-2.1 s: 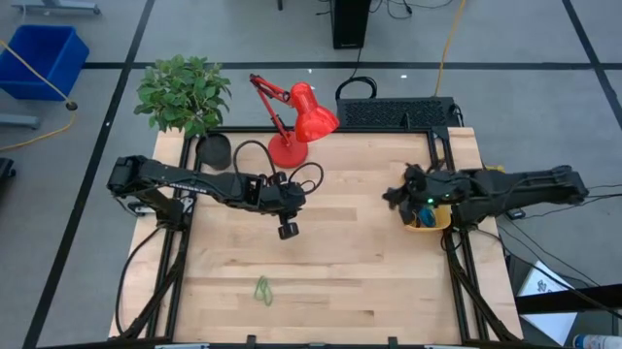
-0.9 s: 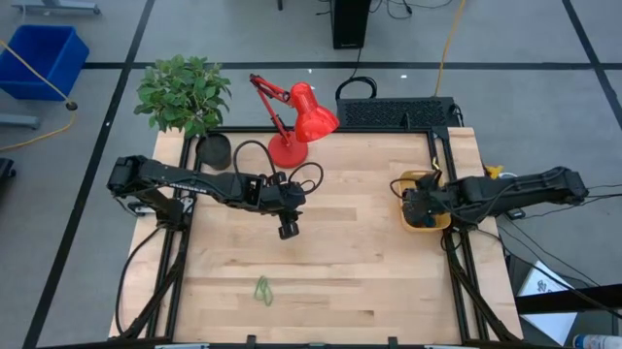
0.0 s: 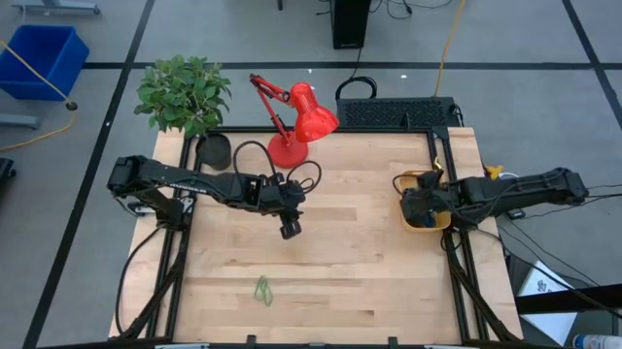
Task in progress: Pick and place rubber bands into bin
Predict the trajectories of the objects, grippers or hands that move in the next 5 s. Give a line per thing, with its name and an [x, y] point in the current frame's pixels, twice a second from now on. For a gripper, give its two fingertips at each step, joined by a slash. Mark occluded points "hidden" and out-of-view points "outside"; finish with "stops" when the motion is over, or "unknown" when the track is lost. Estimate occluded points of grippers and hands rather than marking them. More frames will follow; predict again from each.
robot's left gripper: [299, 202]/[303, 212] [298, 210]/[301, 220] [277, 245]/[274, 256] [271, 272]/[268, 283] [268, 279]/[266, 290] [262, 284]/[259, 294] [263, 282]/[261, 291] [264, 286]/[264, 286] [265, 289]/[264, 292] [268, 290]/[268, 290] [288, 266]/[288, 267]
robot's right gripper: [405, 199]/[414, 196] [405, 192]/[415, 190] [397, 191]/[405, 187] [393, 190]/[401, 186] [392, 189]/[400, 185] [392, 189]/[400, 185] [392, 189]/[400, 185] [392, 189]/[400, 185] [392, 190]/[399, 185] [391, 189]/[398, 185] [376, 193]/[380, 186]

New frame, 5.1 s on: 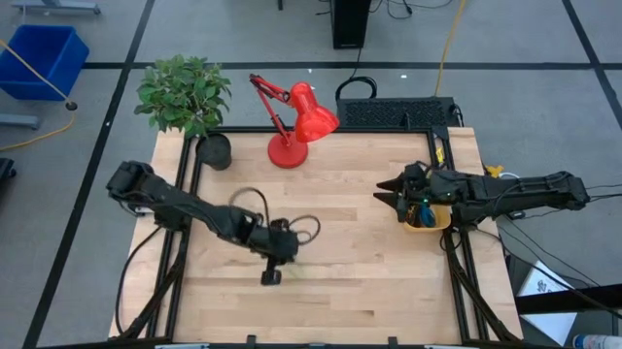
green rubber band: hidden [328, 229] [331, 221] [332, 213] [332, 212] [332, 211] [348, 206] hidden hidden hidden hidden
robot's left gripper: [294, 261]/[294, 261] [327, 221]/[327, 221] [331, 207]/[331, 208] [330, 201]/[330, 201] [330, 199]/[330, 199] [330, 199]/[330, 199] [326, 196]/[328, 208] [318, 208]/[320, 221] stops
robot's right gripper: [374, 194]/[377, 186] [363, 200]/[364, 190] [342, 220]/[341, 210] [336, 224]/[334, 215] [335, 220]/[335, 219] [335, 219]/[335, 219] [342, 216]/[342, 216] [381, 196]/[381, 196] [413, 191]/[413, 191] [425, 197]/[425, 197] [425, 198]/[427, 198]

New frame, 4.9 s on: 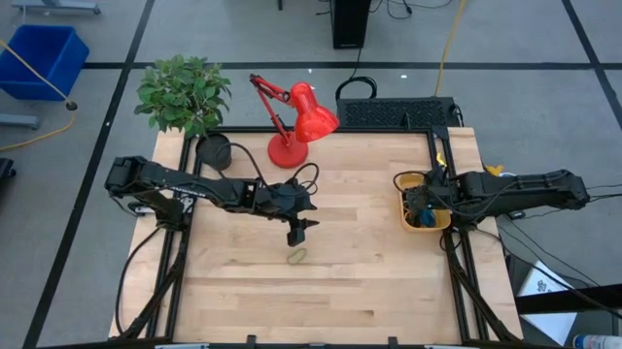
green rubber band: [296, 256] [296, 256] [296, 256] hidden hidden hidden hidden hidden hidden [338, 224] [338, 222]
robot's left gripper: [317, 208]/[319, 222] [309, 214]/[311, 227] [294, 230]/[296, 244] [291, 247]/[294, 259] [290, 249]/[293, 262] [289, 252]/[291, 260] [294, 260]/[294, 261] [295, 259]/[295, 259] [313, 246]/[313, 247] [336, 221]/[336, 221] [337, 216]/[337, 216]
robot's right gripper: [425, 198]/[427, 198] [419, 199]/[427, 196] [409, 199]/[418, 195] [402, 198]/[410, 193] [402, 198]/[410, 193] [402, 198]/[410, 193] [402, 198]/[410, 193] [384, 198]/[390, 192] [369, 200]/[371, 191] [355, 222]/[355, 212] [343, 230]/[343, 220]

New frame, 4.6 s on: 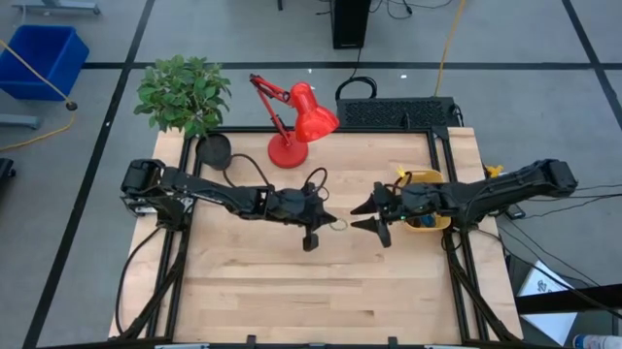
green rubber band: [338, 224] [338, 222] [338, 220] [355, 213] [375, 205] [425, 201] hidden hidden hidden hidden [424, 213]
robot's left gripper: [336, 220]/[336, 220] [337, 214]/[337, 214] [337, 210]/[337, 210] [337, 207]/[338, 213] [309, 209]/[314, 222] [306, 205]/[313, 217] [311, 209]/[315, 221] [300, 192]/[304, 203] [270, 188]/[273, 199] [258, 187]/[259, 199] [254, 190]/[256, 201]
robot's right gripper: [352, 223]/[352, 213] [341, 231]/[340, 221] [339, 230]/[338, 226] [339, 228]/[339, 228] [369, 204]/[369, 204] [423, 180]/[423, 180] [425, 200]/[425, 200] [419, 205]/[419, 205] stops

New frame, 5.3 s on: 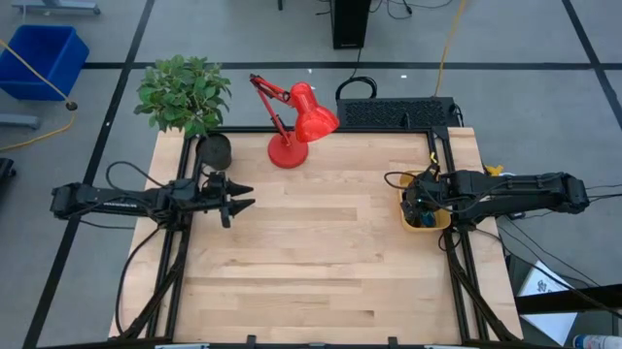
robot's left gripper: [254, 189]/[255, 200] [254, 191]/[255, 201] [254, 194]/[255, 204] [244, 185]/[245, 196] stops
robot's right gripper: [416, 205]/[421, 203] [414, 203]/[423, 200] [416, 195]/[423, 192] [418, 182]/[423, 177] [426, 174]/[430, 169] [415, 171]/[417, 163] [399, 183]/[400, 174] [395, 183]/[397, 175] [389, 190]/[391, 182] stops

